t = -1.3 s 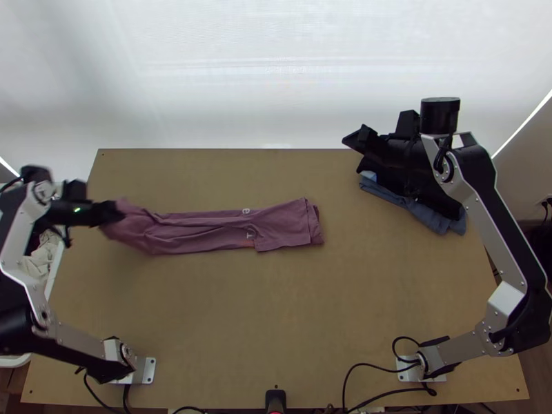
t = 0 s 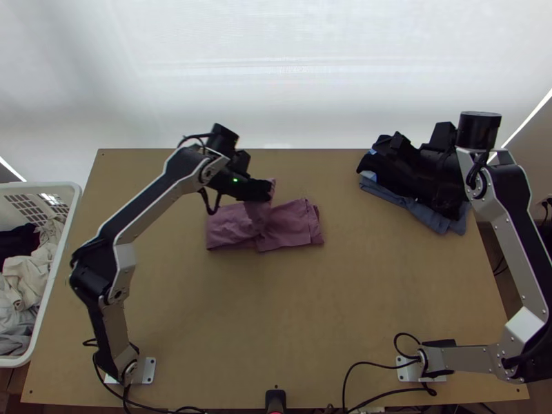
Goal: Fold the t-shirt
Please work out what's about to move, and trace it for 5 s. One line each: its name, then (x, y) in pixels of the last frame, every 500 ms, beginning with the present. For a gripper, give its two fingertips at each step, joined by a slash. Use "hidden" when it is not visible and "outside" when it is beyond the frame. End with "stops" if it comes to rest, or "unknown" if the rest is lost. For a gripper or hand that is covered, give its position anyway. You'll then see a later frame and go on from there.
mauve t-shirt: (265, 223) (265, 225) (265, 226) (265, 226) (265, 226) (264, 226) (276, 214) (332, 167) (358, 159) (383, 151) (406, 148)
robot's left gripper: (271, 200)/(271, 200) (303, 193)/(303, 193) (278, 166)/(278, 166) (202, 117)/(202, 117) (141, 114)/(141, 114) (93, 116)/(93, 116) (79, 121)/(79, 121) (75, 121)/(75, 121) stops
robot's right gripper: (383, 150)/(383, 150) (374, 167)/(374, 167) (331, 207)/(331, 207) (313, 220)/(313, 220) (309, 220)/(309, 220) (288, 218)/(288, 218) (299, 201)/(299, 201) (352, 131)/(352, 131) (388, 99)/(388, 99) (409, 97)/(409, 97) (437, 130)/(437, 130)

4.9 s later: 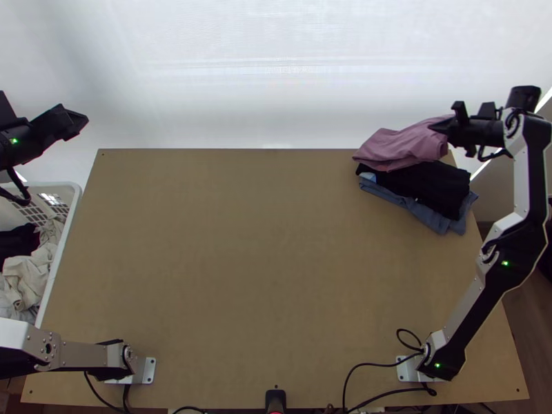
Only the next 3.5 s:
mauve t-shirt: (404, 145) (415, 158) (418, 167) stops
robot's left gripper: (74, 124)/(74, 124) (82, 123)/(82, 123) (82, 121)/(82, 121) (33, 100)/(33, 100) (43, 160)/(43, 160) (79, 221)/(79, 221) (108, 242)/(108, 242) (109, 249)/(109, 249)
robot's right gripper: (430, 126)/(430, 126) (457, 154)/(457, 154) (515, 163)/(515, 163) (540, 83)/(540, 83) (535, 139)/(535, 139) (439, 235)/(439, 235) (410, 248)/(410, 248) (412, 248)/(412, 248)

